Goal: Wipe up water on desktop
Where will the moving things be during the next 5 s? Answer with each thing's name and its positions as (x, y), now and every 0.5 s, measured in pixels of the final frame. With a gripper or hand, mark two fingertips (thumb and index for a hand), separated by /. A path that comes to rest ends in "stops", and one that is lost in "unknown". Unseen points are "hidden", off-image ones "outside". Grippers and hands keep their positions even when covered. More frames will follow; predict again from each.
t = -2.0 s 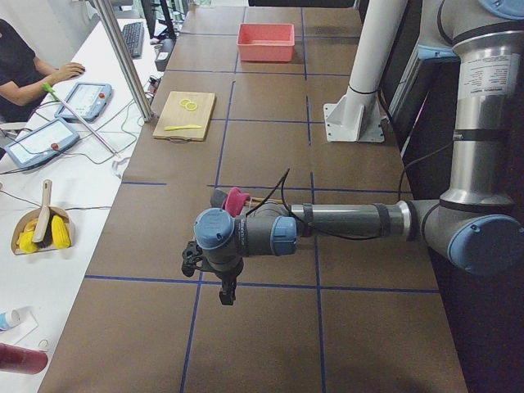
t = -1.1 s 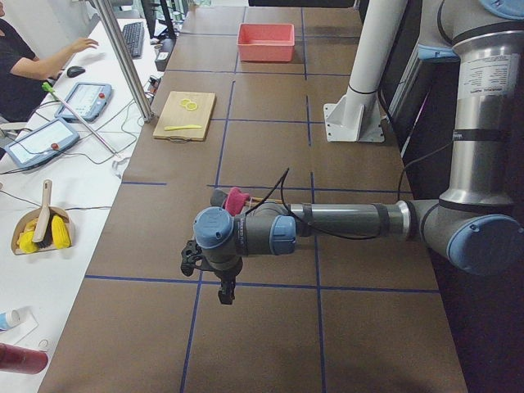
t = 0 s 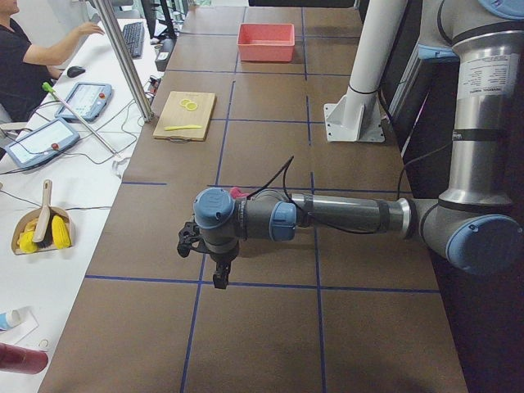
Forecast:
pink and grey cloth: (231, 209) (231, 209) (231, 209) (231, 209) (231, 209) (231, 209) (230, 209) (230, 208) (229, 206) (226, 186) (223, 166)
human hand on the right: (97, 32)/(104, 32) (90, 46)/(97, 47) (84, 61)/(90, 62) (80, 69)/(86, 70) stops
robot's left gripper: (225, 281)/(232, 252) (226, 233)/(232, 207) (235, 215)/(239, 191) (229, 210)/(233, 188) (227, 213)/(230, 192) (227, 213)/(230, 193) (228, 212)/(231, 193) (229, 211)/(232, 195) (230, 204)/(231, 201) (229, 199)/(230, 198) (224, 168)/(224, 167)

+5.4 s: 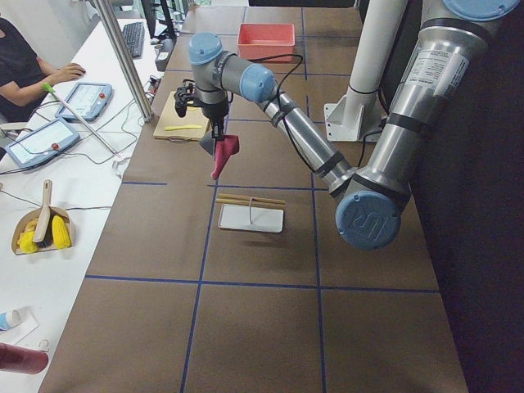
pink and grey cloth: (221, 151) (226, 134) (232, 118) (232, 112) (235, 106) (244, 101) (252, 97) (258, 92) (261, 91) stops
human hand on the right: (80, 68)/(85, 70) (72, 63)/(78, 64) (63, 58)/(70, 58) (58, 63)/(65, 64) (56, 66)/(63, 68) (58, 68)/(64, 69) stops
robot's left gripper: (221, 140)/(221, 139) (224, 120)/(224, 119) (231, 109)/(231, 108) (232, 106)/(231, 105) (233, 97)/(233, 96) (243, 94)/(243, 93) (252, 88)/(252, 86) (261, 82)/(261, 81) (264, 79)/(264, 78) stops
robot's right gripper: (256, 1)/outside (241, 12)/(241, 7) (238, 40)/(235, 34) (251, 59)/(243, 52) (266, 74)/(255, 67) (270, 76)/(257, 69) (272, 79)/(259, 72) (274, 82)/(260, 75) (275, 84)/(261, 78) (273, 84)/(262, 79) (268, 83)/(266, 83)

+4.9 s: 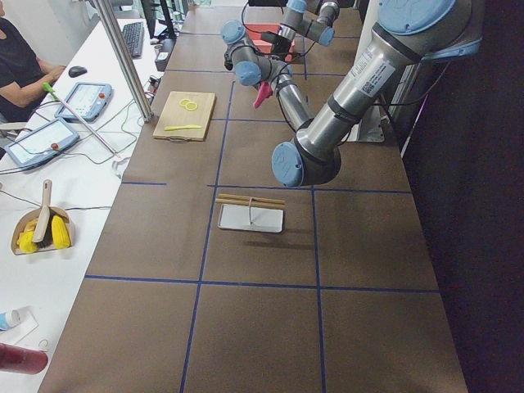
pink and grey cloth: (262, 90) (263, 93) (264, 88) (265, 78) (264, 68) (265, 67) (269, 77) (267, 81) stops
robot's left gripper: (265, 80)/(266, 79) (265, 80)/(266, 78) (256, 86)/(259, 69) (238, 94)/(241, 73) (216, 109)/(220, 88) (204, 128)/(211, 109) (205, 160)/(216, 141) (199, 179)/(213, 160) (198, 180)/(212, 161) (198, 177)/(212, 158) (202, 176)/(215, 157)
robot's right gripper: (268, 83)/(266, 83) (268, 83)/(267, 83) (267, 81)/(266, 81) (267, 71)/(266, 70) (267, 59)/(266, 59) (268, 57)/(268, 57) (272, 68)/(272, 68) (277, 80)/(277, 79) (269, 77)/(268, 77) (254, 68)/(254, 68) (251, 67)/(251, 66)

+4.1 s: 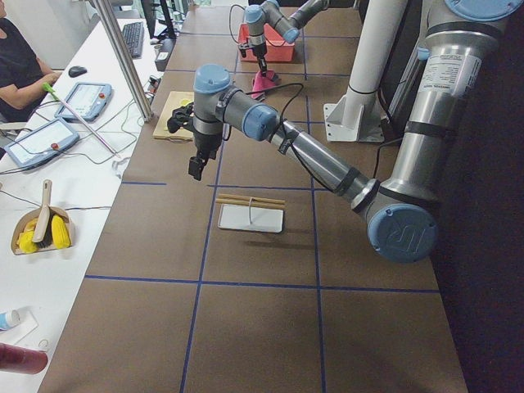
pink and grey cloth: (263, 84) (263, 82) (263, 81) (265, 81) (279, 85) (278, 84) (263, 79) (252, 65) (246, 42) (240, 19) (243, 18)
robot's left gripper: (198, 179)/(212, 160) (199, 176)/(213, 157) (202, 176)/(215, 157) (201, 177)/(215, 158) (201, 176)/(215, 157) (201, 175)/(215, 156) (202, 173)/(215, 155) (204, 178)/(217, 158) (215, 212)/(226, 190) (214, 257)/(227, 232) (223, 279)/(234, 252)
robot's right gripper: (265, 76)/(265, 75) (252, 67)/(252, 66) (253, 69)/(253, 68) (275, 78)/(275, 78) (296, 81)/(296, 81) (287, 80)/(287, 80) (265, 73)/(265, 72) (249, 64)/(249, 63) (235, 44)/(236, 44) (237, 11)/(237, 11) outside

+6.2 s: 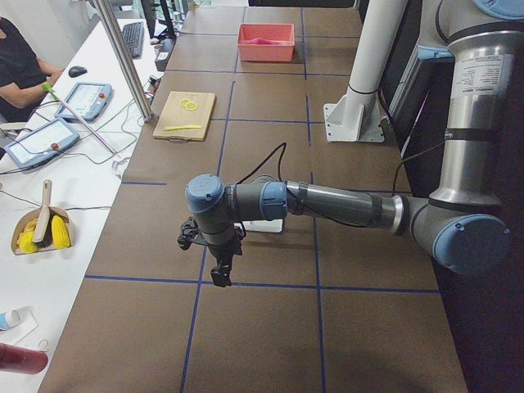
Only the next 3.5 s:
robot's left gripper: (228, 284)/(239, 256) (233, 286)/(242, 258) (239, 297)/(245, 267) (236, 301)/(239, 270) stops
robot's right gripper: (264, 3)/outside outside outside outside stops

